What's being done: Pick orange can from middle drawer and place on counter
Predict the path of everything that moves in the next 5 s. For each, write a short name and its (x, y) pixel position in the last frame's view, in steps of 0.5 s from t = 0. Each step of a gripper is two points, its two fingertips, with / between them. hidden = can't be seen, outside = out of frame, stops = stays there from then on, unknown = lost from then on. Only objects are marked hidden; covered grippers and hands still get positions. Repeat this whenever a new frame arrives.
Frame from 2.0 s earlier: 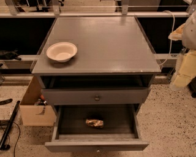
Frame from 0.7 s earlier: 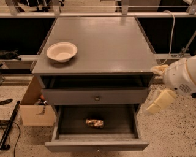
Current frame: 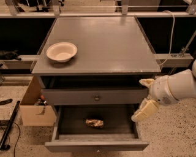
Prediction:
robot gripper: (140, 81)/(133, 119) (137, 88)/(129, 124) (133, 97)/(124, 131) (127, 105)/(119, 137) (125, 108)/(117, 139) (122, 111)/(114, 140) (117, 114)/(110, 140) (111, 116)/(104, 141) (106, 117)/(97, 141) (105, 112)/(95, 135) (107, 110)/(96, 132)

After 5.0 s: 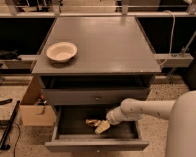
orange can: (95, 123) (95, 123) (95, 123) (95, 123) (94, 122) (94, 122) (94, 122) (96, 124) (100, 126) (108, 123) (115, 110)
robot gripper: (107, 110)/(96, 132) (109, 112)/(97, 133) (107, 114)/(96, 132) (104, 115)/(95, 130) (103, 117)/(96, 128) (102, 118)/(96, 127) (102, 118)/(95, 127) (103, 118)/(98, 128) (107, 121)/(103, 132) (116, 117)/(111, 130) (123, 102)/(119, 118)

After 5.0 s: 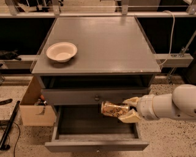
orange can: (115, 110) (114, 101) (114, 92) (113, 80) (113, 61) (114, 64) (113, 66) (116, 56) (116, 55) (116, 55) (119, 55)
robot gripper: (123, 102)/(119, 118) (122, 93)/(118, 109) (122, 84)/(118, 100) (121, 72)/(118, 88) (123, 52)/(119, 69) (123, 55)/(119, 72) (122, 57)/(118, 73) (124, 49)/(120, 63) (124, 48)/(120, 62) (124, 47)/(120, 62) (128, 42)/(121, 67)

